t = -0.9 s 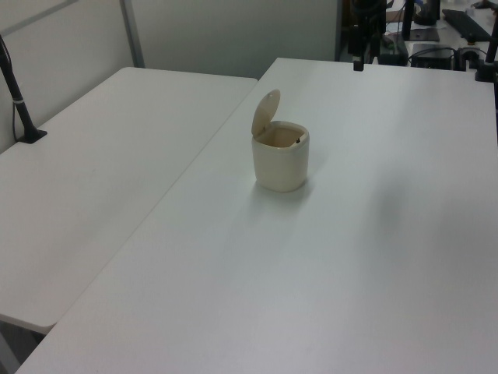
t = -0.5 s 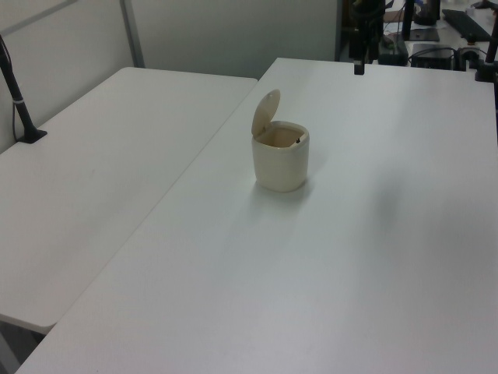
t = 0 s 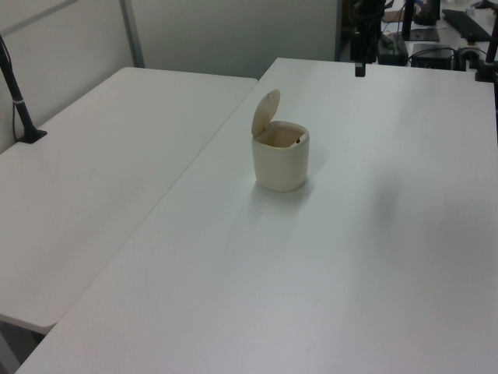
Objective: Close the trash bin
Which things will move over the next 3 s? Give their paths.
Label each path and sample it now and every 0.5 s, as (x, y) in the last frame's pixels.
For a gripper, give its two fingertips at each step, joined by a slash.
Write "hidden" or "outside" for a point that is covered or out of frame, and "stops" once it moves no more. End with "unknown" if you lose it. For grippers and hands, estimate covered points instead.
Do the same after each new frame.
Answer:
cream trash bin lid: (265, 112) (265, 112) (265, 112) (265, 112) (271, 118) (278, 130) (281, 135)
gripper: (371, 63)/(360, 76) (322, 76)/(320, 78) (271, 78)/(271, 78) (259, 86)/(259, 86) (271, 103)/(271, 103) (286, 123)/(286, 123) (290, 138)/(290, 138)

